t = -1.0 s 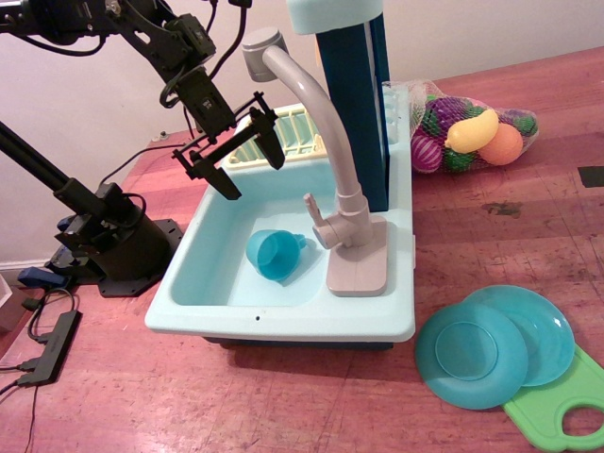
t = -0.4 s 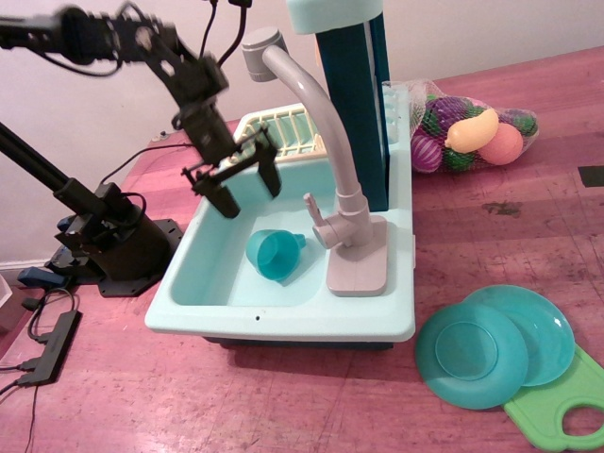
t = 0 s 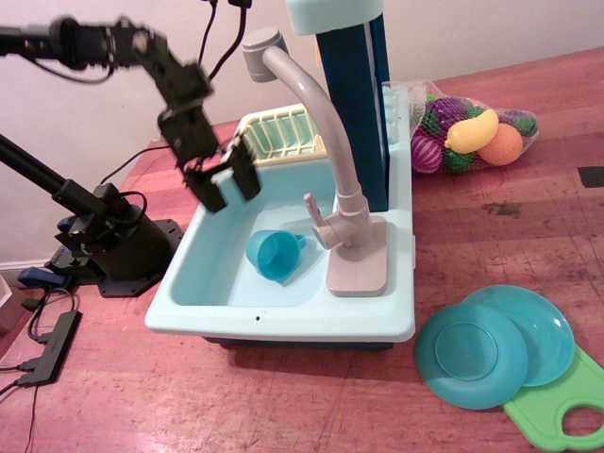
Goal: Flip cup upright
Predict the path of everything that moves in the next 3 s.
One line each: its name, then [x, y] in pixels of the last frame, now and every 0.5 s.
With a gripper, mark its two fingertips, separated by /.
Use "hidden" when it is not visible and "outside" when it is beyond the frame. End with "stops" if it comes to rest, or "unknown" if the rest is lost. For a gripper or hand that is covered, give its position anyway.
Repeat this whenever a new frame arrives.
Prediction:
blue plastic cup: [275, 254] [275, 254] [275, 254] [275, 254] [279, 257] [273, 275] [247, 277]
black robot gripper: [218, 210]/[252, 197] [226, 229]/[257, 220] [247, 236]/[282, 229] [247, 231]/[282, 225] [264, 236]/[300, 231] [239, 259]/[275, 257] [220, 262]/[243, 262]

